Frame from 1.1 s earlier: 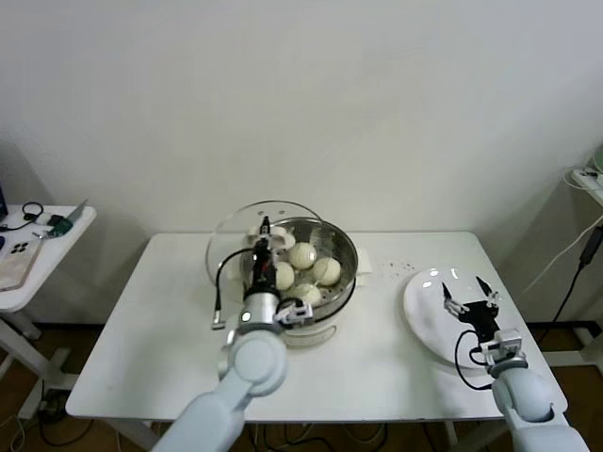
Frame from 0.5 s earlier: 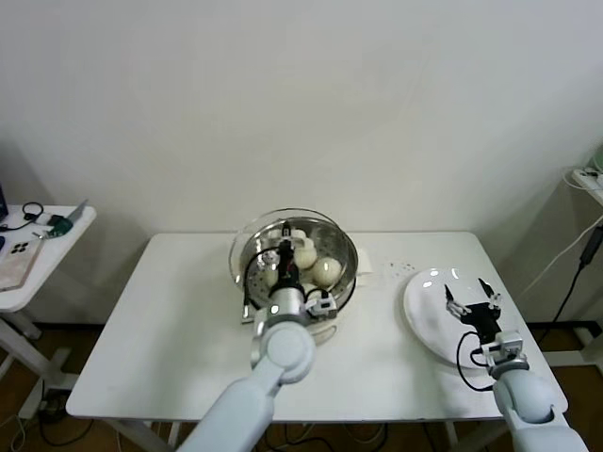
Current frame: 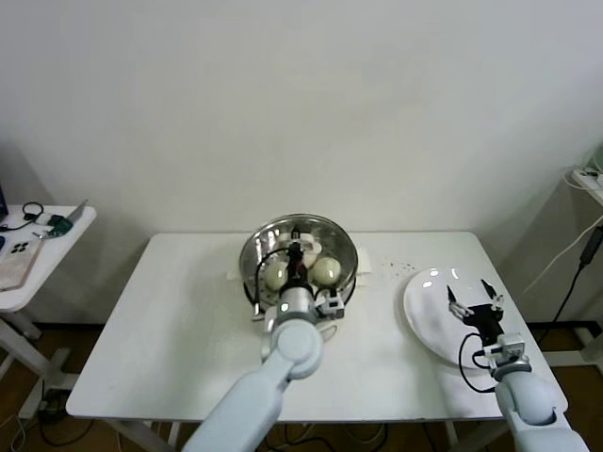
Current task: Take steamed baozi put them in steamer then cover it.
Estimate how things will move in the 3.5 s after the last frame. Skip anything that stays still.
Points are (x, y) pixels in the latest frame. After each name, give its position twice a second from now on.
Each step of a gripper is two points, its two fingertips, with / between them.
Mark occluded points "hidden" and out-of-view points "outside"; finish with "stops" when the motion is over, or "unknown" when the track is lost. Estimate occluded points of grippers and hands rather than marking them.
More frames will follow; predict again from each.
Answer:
robot's left gripper: (291, 227)/(291, 229) (295, 229)/(296, 231) (295, 229)/(295, 232) (297, 231)/(297, 234) (296, 227)/(297, 234) (292, 222)/(296, 245) (273, 233)/(284, 260) (178, 254)/(211, 274)

